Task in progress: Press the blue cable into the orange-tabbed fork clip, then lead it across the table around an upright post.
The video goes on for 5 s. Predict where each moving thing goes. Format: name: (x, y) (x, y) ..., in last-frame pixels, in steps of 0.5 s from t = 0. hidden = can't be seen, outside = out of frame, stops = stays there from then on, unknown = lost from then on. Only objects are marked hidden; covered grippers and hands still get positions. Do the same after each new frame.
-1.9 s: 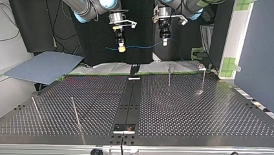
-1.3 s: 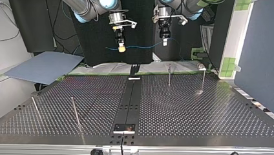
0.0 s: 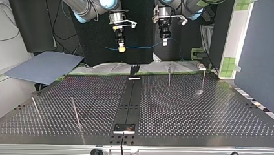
robot's right gripper: (122, 49) (122, 49) (122, 49) (122, 49) (122, 49) (122, 49) (124, 46) (124, 45) (124, 45) (125, 44) (129, 48)

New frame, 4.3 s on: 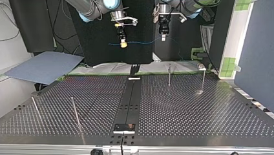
blue cable: (158, 39) (161, 43) (162, 47) (163, 50) (164, 53) (164, 57) (163, 61) stops
robot's left gripper: (163, 40) (166, 44) (172, 47) (173, 50) (174, 53) (174, 56) (175, 64) (178, 65) (179, 66) (179, 64) (179, 62)
robot's right gripper: (124, 45) (127, 45) (130, 52) (132, 55) (135, 55) (136, 60) (136, 60) stops

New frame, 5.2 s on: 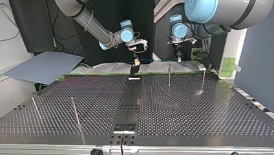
blue cable: (164, 62) (164, 62) (164, 63) (164, 64) (163, 65) (163, 66) (162, 68) (161, 70) stops
robot's left gripper: (180, 61) (179, 64) (180, 66) (181, 69) (181, 69) (179, 70) (179, 76) (181, 76) (181, 77) (185, 76) (184, 76)
robot's right gripper: (138, 62) (138, 63) (137, 64) (137, 64) (137, 64) (136, 65) (135, 70) (130, 74) stops

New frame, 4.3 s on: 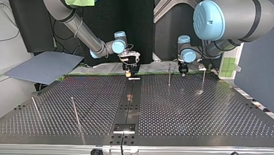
robot's left gripper: (184, 76) (184, 77) (182, 72) (180, 68) (177, 68) (176, 64) (178, 55) (178, 58) (175, 58) (172, 59) (170, 60)

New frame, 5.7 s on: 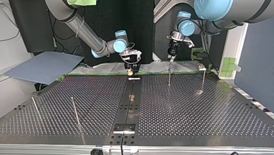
robot's left gripper: (171, 59) (172, 59) (171, 60) (167, 63) (165, 66) (162, 66) (158, 69) (158, 62) (158, 65) (157, 70) (156, 70)

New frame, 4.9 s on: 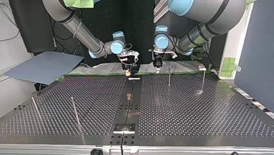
blue cable: (160, 72) (160, 72) (160, 72) (160, 72) (160, 72) (159, 72) (157, 73) (155, 77) (154, 83) (152, 88) (150, 91)
robot's left gripper: (157, 71) (155, 72) (156, 73) (156, 74) (157, 75) (156, 74) (153, 75) (152, 80) (153, 87) (151, 94) (150, 97)
robot's right gripper: (129, 73) (128, 73) (128, 73) (127, 73) (128, 72) (127, 73) (127, 78) (126, 84) (124, 90) (120, 95) (113, 103)

